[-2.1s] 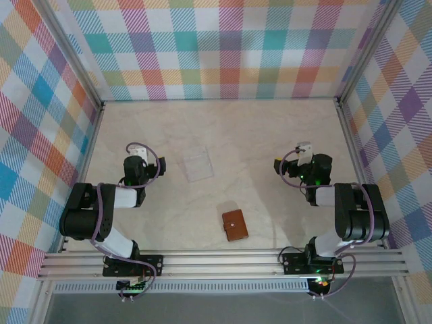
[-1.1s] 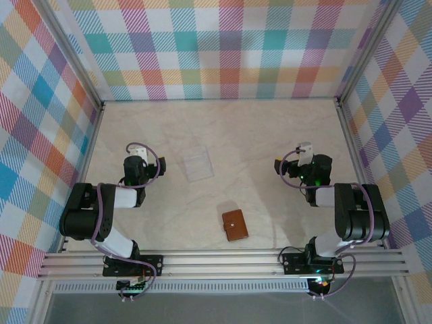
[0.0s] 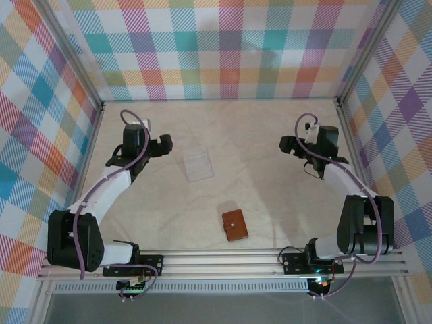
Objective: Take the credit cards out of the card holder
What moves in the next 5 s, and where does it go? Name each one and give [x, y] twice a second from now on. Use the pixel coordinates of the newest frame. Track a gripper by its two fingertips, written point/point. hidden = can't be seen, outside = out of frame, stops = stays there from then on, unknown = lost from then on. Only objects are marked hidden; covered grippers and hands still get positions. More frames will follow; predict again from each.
clear acrylic card stand: [198, 164] [198, 164] [198, 164] [198, 164] [198, 164] [198, 164] [204, 162] [218, 158] [231, 154] [230, 156] [229, 159]
robot's left gripper: [143, 143]/[167, 139] [161, 160]/[181, 152] [166, 162]/[185, 156] [159, 165]/[181, 162] [156, 167]/[178, 164] [156, 168]/[178, 164] [156, 168]/[178, 164] [156, 169]/[178, 165] [158, 171]/[180, 165] [161, 173]/[182, 166] [164, 173]/[185, 166]
robot's right gripper: [283, 141]/[300, 145] [248, 147]/[262, 149] [222, 158]/[234, 158] [209, 159]/[217, 158] [208, 164]/[214, 163] [208, 167]/[213, 166] [214, 165]/[217, 164] [232, 161]/[233, 161] [243, 157]/[244, 157] [243, 158]/[245, 158] [241, 163]/[244, 163]

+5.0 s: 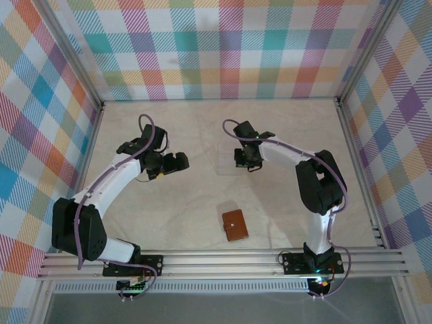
brown leather card holder: [235, 225] [235, 225] [235, 225] [235, 225] [235, 225] [234, 223] [231, 218] [229, 210] [228, 206] stops
robot's left gripper: [164, 173]/[185, 166] [173, 175]/[193, 169] [213, 208]/[228, 206] [218, 225]/[230, 222] [224, 223]/[231, 221] [225, 221]/[229, 219] [222, 216]/[226, 215] [221, 205]/[227, 205] [221, 208]/[228, 207] [220, 207]/[226, 207] [217, 206]/[217, 206]
robot's right gripper: [241, 163]/[244, 164] [240, 158]/[250, 158] [243, 196]/[252, 197] [242, 219]/[249, 221] [239, 222]/[245, 224] [237, 220]/[242, 223] [234, 218]/[237, 219] [233, 207]/[235, 208] stops

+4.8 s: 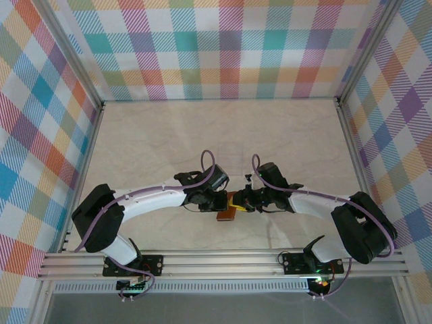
brown leather card holder: [227, 206] [227, 205] [217, 203] stops
robot's left gripper: [221, 206]/[224, 206] [210, 203]/[211, 203] [199, 203]/[199, 203] [196, 207]/[196, 207] [194, 208]/[194, 208] [194, 208]/[194, 208] [195, 207]/[195, 207] [195, 207]/[195, 207] [192, 207]/[192, 207] [182, 196]/[186, 195] [196, 193]/[197, 192]
robot's right gripper: [230, 204]/[232, 206] [229, 203]/[232, 204] [224, 198]/[230, 201] [218, 197]/[235, 199] [211, 203]/[235, 201] [208, 203]/[232, 201] [212, 204]/[234, 202] [218, 200]/[239, 198] [232, 199]/[240, 199] [230, 199]/[231, 199] [227, 198]/[228, 198]

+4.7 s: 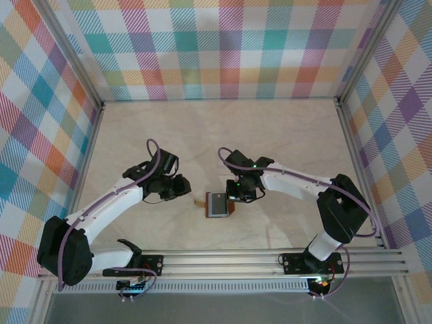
robot's left gripper: [184, 192]/[188, 190] [199, 197]/[200, 197] [201, 202]/[201, 202] [200, 202]/[200, 202] [202, 198]/[206, 197] [204, 204]/[207, 203] stops
robot's right gripper: [232, 200]/[232, 200] [227, 199]/[227, 199] [222, 199]/[222, 199] [215, 202]/[216, 202] [215, 202]/[215, 202] [215, 202]/[215, 202] [233, 203]/[242, 203] [242, 206]/[260, 204] [229, 192]/[244, 192] [227, 203]/[230, 204] [227, 205]/[231, 206]

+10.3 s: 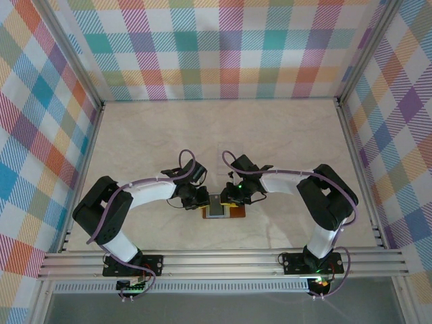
black credit card: [217, 205] [220, 204] [219, 204] [218, 205] [218, 205] [220, 204] [226, 202] [233, 193] [232, 180] [231, 167] [231, 161]
robot's left gripper: [205, 206]/[208, 205] [204, 206]/[207, 205] [201, 205]/[204, 204] [208, 205]/[210, 205] [208, 206]/[210, 206] [208, 206]/[210, 206] [208, 206]/[210, 205] [207, 200]/[209, 199] [200, 192]/[204, 191] [191, 195]/[194, 194] [191, 196]/[194, 195]
robot's right gripper: [222, 203]/[226, 205] [227, 203]/[230, 204] [227, 202]/[232, 203] [224, 201]/[229, 203] [223, 202]/[226, 204] [222, 203]/[224, 203] [230, 200]/[231, 200] [238, 188]/[239, 188] [235, 170]/[235, 169] [232, 157]/[232, 156] [233, 158]/[233, 158]

